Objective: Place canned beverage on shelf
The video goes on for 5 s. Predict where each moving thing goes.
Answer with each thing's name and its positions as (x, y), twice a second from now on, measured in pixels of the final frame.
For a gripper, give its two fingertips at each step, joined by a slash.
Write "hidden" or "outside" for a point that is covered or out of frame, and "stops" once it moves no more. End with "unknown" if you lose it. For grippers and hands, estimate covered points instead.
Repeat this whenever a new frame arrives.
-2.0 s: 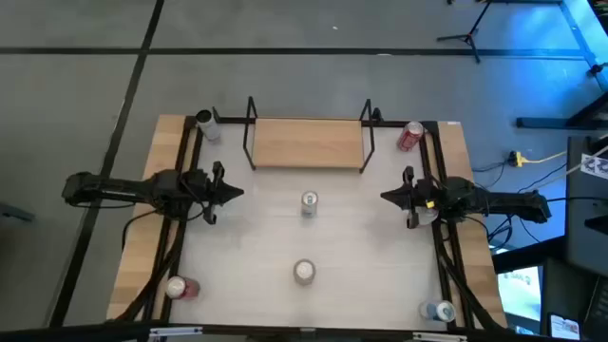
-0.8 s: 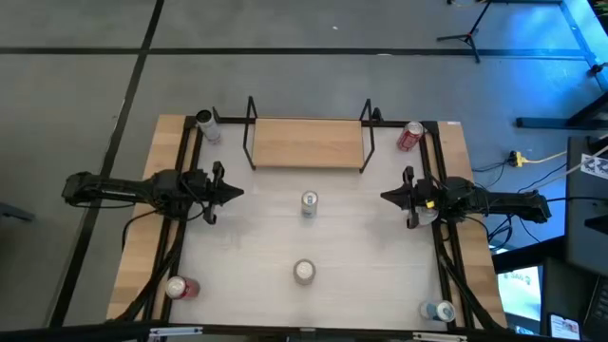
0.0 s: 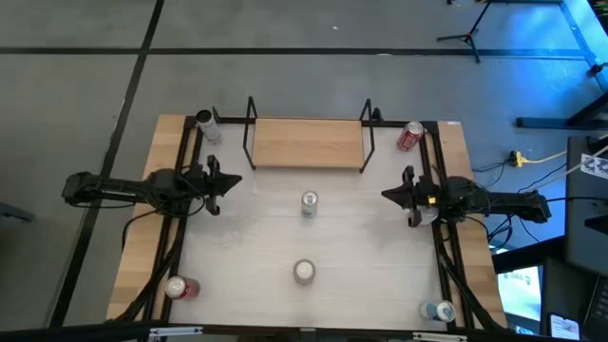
robot's left gripper: (242, 178)/(242, 178) (242, 165)/(242, 167) (277, 146)/(280, 162) (302, 161)/(304, 179) (306, 161)/(309, 180) (307, 167)/(310, 193) (313, 177)/(315, 198) (312, 185)/(313, 206) (310, 188)/(311, 210) (313, 191)/(313, 211) (312, 192)/(312, 205)
robot's right gripper: (382, 193)/(382, 192) (388, 182)/(388, 182) (392, 177)/(392, 177) (402, 170)/(402, 169) stops

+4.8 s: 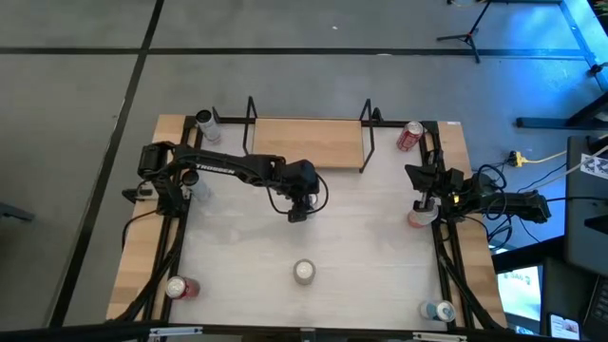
slim silver can: (309, 204) (307, 199) (289, 162) (274, 128) (269, 117) stops
robot's left gripper: (312, 194)/(313, 207) (309, 188)/(310, 201) (289, 150)/(294, 162) (268, 107)/(277, 116) (265, 105)/(275, 111) (265, 105)/(275, 112) (263, 103)/(275, 112) (268, 97)/(279, 107) (292, 127)/(300, 142) (311, 177)/(313, 194) (313, 188)/(314, 205)
robot's right gripper: (405, 166)/(405, 166) (405, 166)/(405, 166) (404, 164)/(404, 164) (404, 164)/(404, 163) (404, 162)/(404, 161) (404, 162)/(404, 161) (404, 162)/(404, 162) (396, 167)/(396, 166) (393, 170)/(393, 169) (392, 177)/(392, 177) (391, 181)/(391, 181)

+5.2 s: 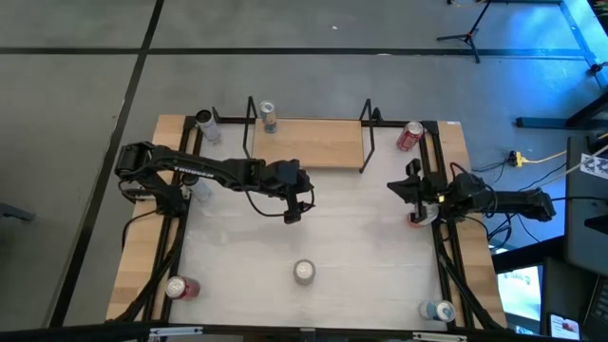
robot's left gripper: (314, 189)/(314, 206) (313, 202)/(313, 219) (311, 219)/(311, 238) (310, 221)/(311, 240) (313, 221)/(314, 240) (315, 221)/(316, 240) (315, 221)/(316, 240) (315, 220)/(316, 239) (315, 218)/(316, 237) (313, 218)/(314, 237) (310, 218)/(312, 237)
robot's right gripper: (387, 185)/(387, 185) (381, 203)/(381, 202) (392, 234)/(391, 234) (424, 278)/(424, 277) (450, 311)/(452, 304) (439, 325)/(446, 301) (439, 319)/(446, 295) (438, 315)/(441, 299) (430, 310)/(432, 293) (396, 266)/(397, 250) (359, 225)/(360, 210)

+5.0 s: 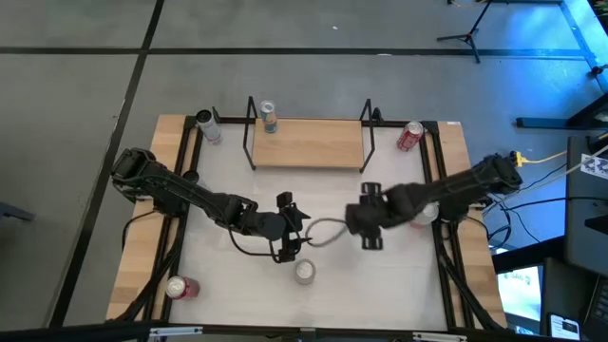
slim light blue can: hidden (345, 213) (344, 213) (344, 213) (344, 213) (344, 213) (344, 213) (344, 213) (344, 212) (331, 195) (308, 167)
robot's left gripper: (310, 218)/(312, 237) (305, 220)/(307, 238) (306, 219)/(308, 238) (324, 213)/(325, 230) (330, 199)/(330, 216) (332, 185)/(333, 206) (346, 191)/(345, 213) (351, 198)/(349, 218) (350, 201)/(349, 218) (345, 194)/(345, 207) (309, 150)/(315, 163)
robot's right gripper: (359, 225)/(360, 210) (346, 220)/(345, 205) (349, 221)/(348, 202) (390, 232)/(391, 211) (404, 226)/(405, 205) (388, 202)/(396, 182) (375, 206)/(385, 189) stops

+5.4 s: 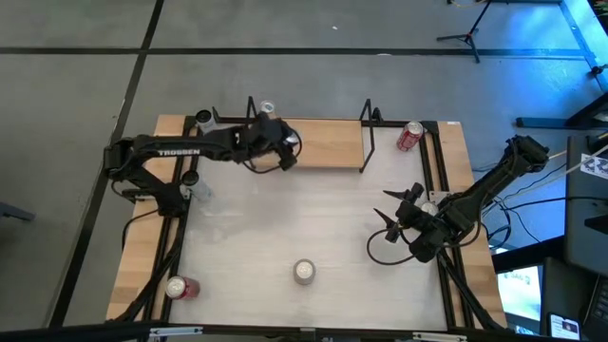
slim light blue can: (291, 144) (281, 141) (273, 140) (272, 139) (271, 138) (269, 137) stops
robot's left gripper: (288, 130)/(296, 142) (277, 132)/(285, 142) (270, 130)/(279, 140) (270, 130)/(280, 140) (268, 127)/(279, 139) (274, 121)/(284, 134) (282, 137)/(291, 151) (280, 131)/(289, 144) (284, 137)/(292, 151) (310, 197)/(309, 215) (312, 219)/(310, 238)

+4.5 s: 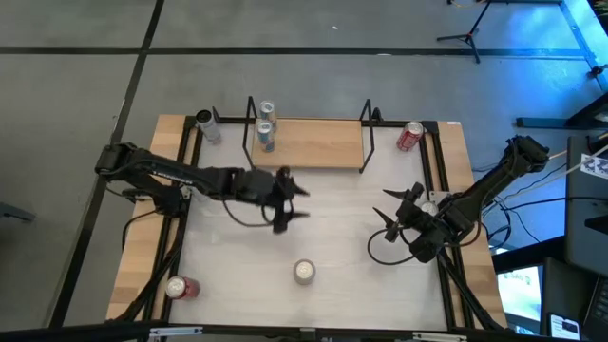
wide white can: (304, 272) (304, 272) (304, 272) (304, 272) (304, 272) (304, 272) (304, 272) (305, 268) (313, 253) (313, 193) (310, 150)
robot's left gripper: (310, 197)/(309, 215) (312, 219)/(310, 238) (315, 228)/(310, 254) (303, 249)/(301, 278) (305, 256)/(304, 284) (307, 253)/(306, 280) (309, 257)/(308, 283) (309, 259)/(309, 281) (316, 240)/(319, 260) (321, 173)/(332, 188) (305, 136)/(319, 146)
robot's right gripper: (373, 207)/(383, 191) (373, 206)/(383, 190) (371, 207)/(381, 191) (361, 227)/(367, 208) (352, 242)/(356, 222) stops

